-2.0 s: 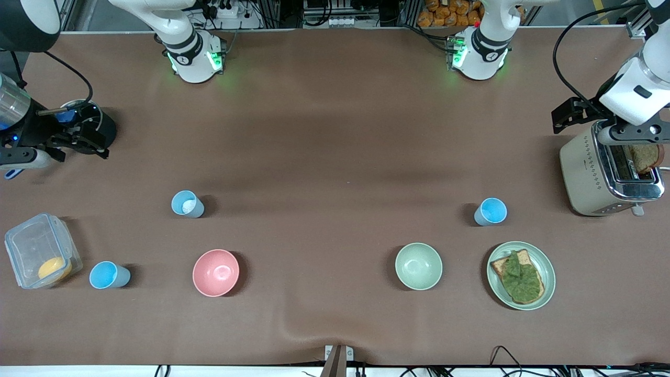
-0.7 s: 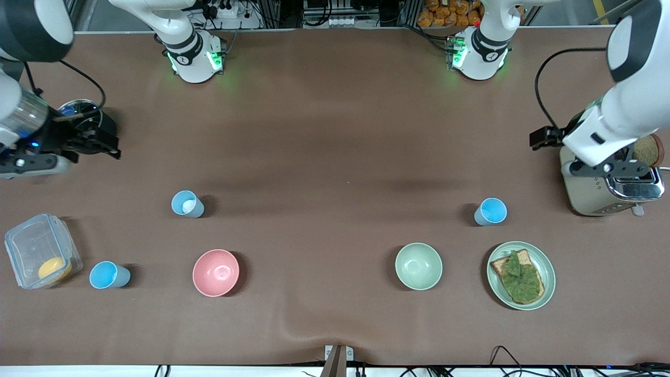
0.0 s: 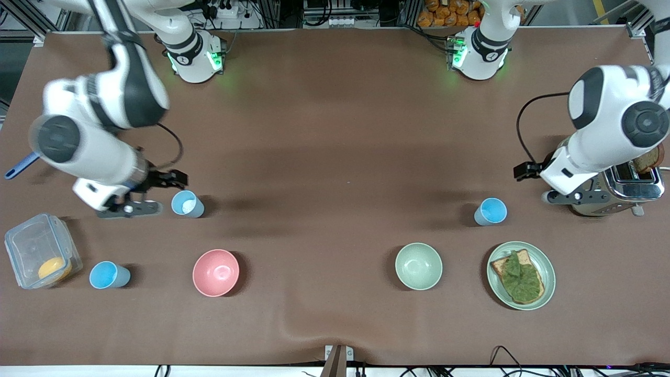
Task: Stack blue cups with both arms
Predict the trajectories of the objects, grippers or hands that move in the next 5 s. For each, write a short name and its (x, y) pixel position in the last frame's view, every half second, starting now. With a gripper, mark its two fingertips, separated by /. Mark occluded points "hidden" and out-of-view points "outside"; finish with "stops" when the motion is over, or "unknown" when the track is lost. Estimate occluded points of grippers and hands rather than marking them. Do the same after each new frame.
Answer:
blue cup: (490, 212) (490, 212) (490, 212) (490, 212) (492, 212) (500, 214) (507, 216) (503, 213) (486, 204) (469, 196) (447, 187)
robot's left gripper: (520, 178)/(554, 178) (509, 200)/(540, 199) (501, 211)/(530, 211) (493, 212)/(520, 212) (499, 214)/(505, 214) (507, 221)/(509, 221) (518, 223)/(520, 222) (509, 210)/(511, 210) (487, 200)/(489, 200) (478, 197)/(480, 197) (462, 190)/(464, 190)
robot's right gripper: (145, 188)/(180, 185) (181, 203)/(213, 202) (182, 203)/(211, 201) (196, 202)/(209, 202) (196, 202)/(197, 202) (225, 193)/(226, 193) (293, 180)/(294, 180) (340, 179)/(341, 179) (344, 176)/(345, 176) (341, 173)/(357, 178) (291, 171)/(322, 178)

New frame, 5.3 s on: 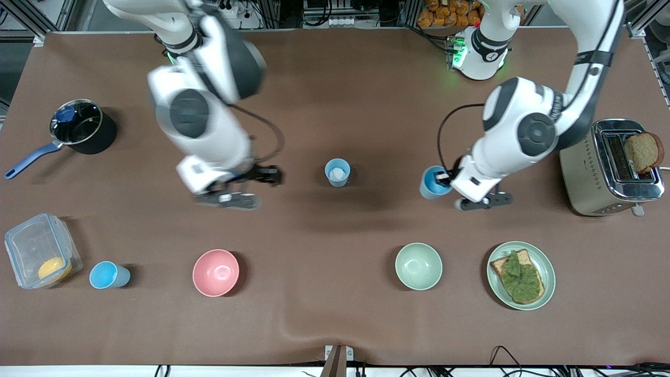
blue cup: (435, 182) (384, 169) (347, 160) (337, 161) (337, 165) hidden (338, 168) stops
robot's left gripper: (444, 184)/(446, 184) (391, 167)/(393, 167) (350, 156)/(352, 156) (346, 159)/(348, 159) (344, 166)/(348, 165) (342, 179)/(366, 175) (397, 206)/(429, 199) (474, 193)/(512, 192) (524, 159)/(566, 160) (554, 127)/(598, 127) (556, 127)/(601, 127)
robot's right gripper: (238, 179)/(273, 183) (134, 189)/(171, 187) (126, 176)/(163, 173) (129, 176)/(165, 171) (124, 177)/(161, 172) (124, 177)/(160, 172) (110, 175)/(149, 170) (90, 180)/(132, 174) (86, 178)/(128, 174) (87, 172)/(128, 168) (88, 171)/(129, 167)

